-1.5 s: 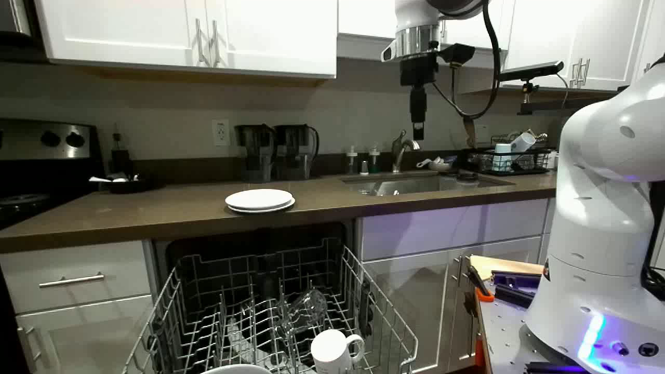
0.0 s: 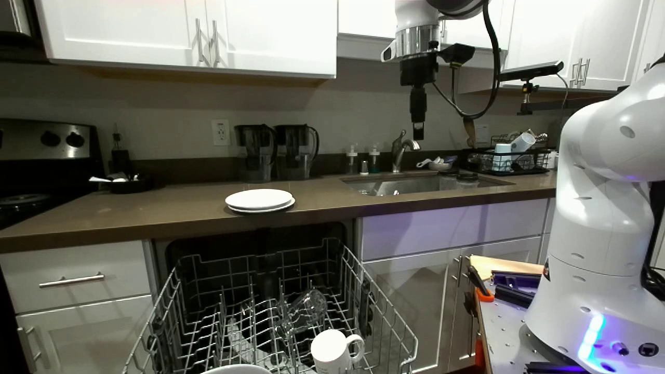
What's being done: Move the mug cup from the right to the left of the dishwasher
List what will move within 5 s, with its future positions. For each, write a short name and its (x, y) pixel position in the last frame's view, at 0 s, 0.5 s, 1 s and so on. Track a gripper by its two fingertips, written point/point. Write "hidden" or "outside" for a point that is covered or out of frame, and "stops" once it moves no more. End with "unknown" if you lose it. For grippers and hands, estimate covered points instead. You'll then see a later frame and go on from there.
gripper: (419, 134)/(418, 140) (415, 134)/(416, 141) (384, 142)/(392, 151) (360, 177)/(377, 194) (342, 214)/(363, 234) (332, 226)/(352, 245) (338, 242)/(351, 265) (343, 281)/(353, 307) (338, 305)/(343, 331) (341, 308)/(346, 333) (343, 317)/(348, 342)

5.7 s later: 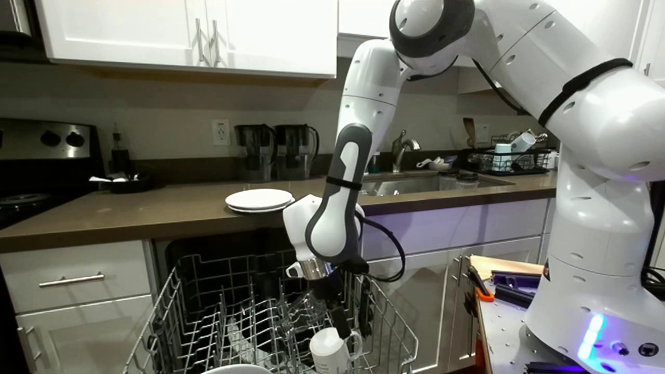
white mug: (332, 353) (333, 354) (333, 354) (333, 354) (333, 354) (332, 353) (332, 354) (332, 354) (334, 352) (330, 345) (319, 330)
gripper: (342, 326)/(349, 345) (340, 318)/(347, 337) (349, 316)/(357, 335) (342, 329)/(354, 349) (347, 343)/(353, 353) (351, 348)/(353, 350) (350, 346)/(355, 352) (347, 339)/(352, 347) (349, 340)/(351, 344) (351, 330)/(354, 334) (343, 313)/(346, 316)

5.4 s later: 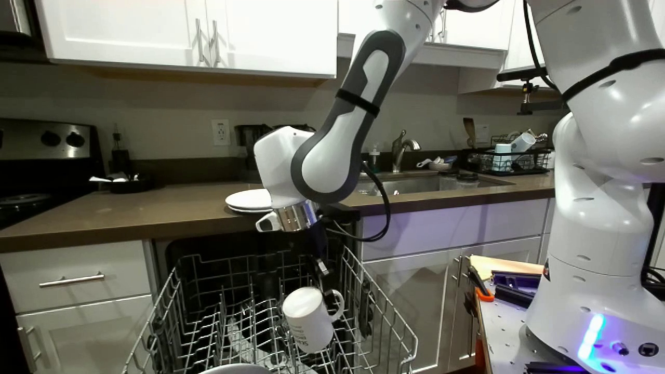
white mug: (311, 319) (274, 303) (237, 302) (222, 300) (218, 293) (220, 296) (221, 298) (217, 298) (212, 298) (210, 303) (208, 305)
gripper: (328, 299)/(331, 302) (296, 286)/(297, 290) (261, 288)/(261, 292) (243, 288)/(243, 292) (240, 283)/(238, 287) (242, 285)/(240, 289) (243, 287)/(241, 291) (231, 288)/(230, 292) (233, 287)/(231, 291) (232, 295)/(230, 299) (225, 293)/(222, 297)

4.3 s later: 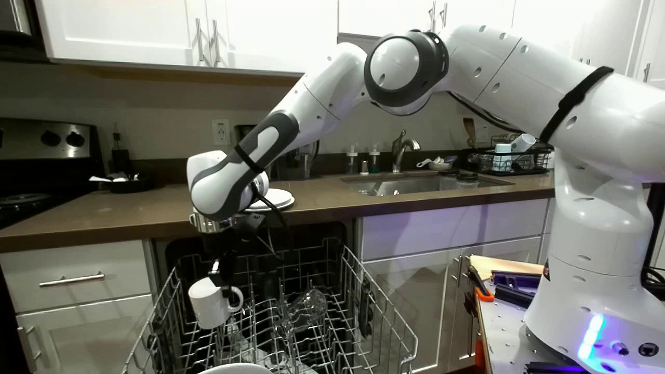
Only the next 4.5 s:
white mug: (212, 302) (207, 303) (210, 309) (213, 315) (218, 326) (218, 329) stops
gripper: (231, 292)/(229, 296) (228, 294)/(226, 297) (225, 296)/(222, 300) (233, 305)/(230, 308) (237, 317)/(235, 321) (237, 320)/(234, 324) (242, 310)/(233, 323) (245, 281)/(231, 299) (257, 279)/(244, 298) (264, 265)/(253, 284)

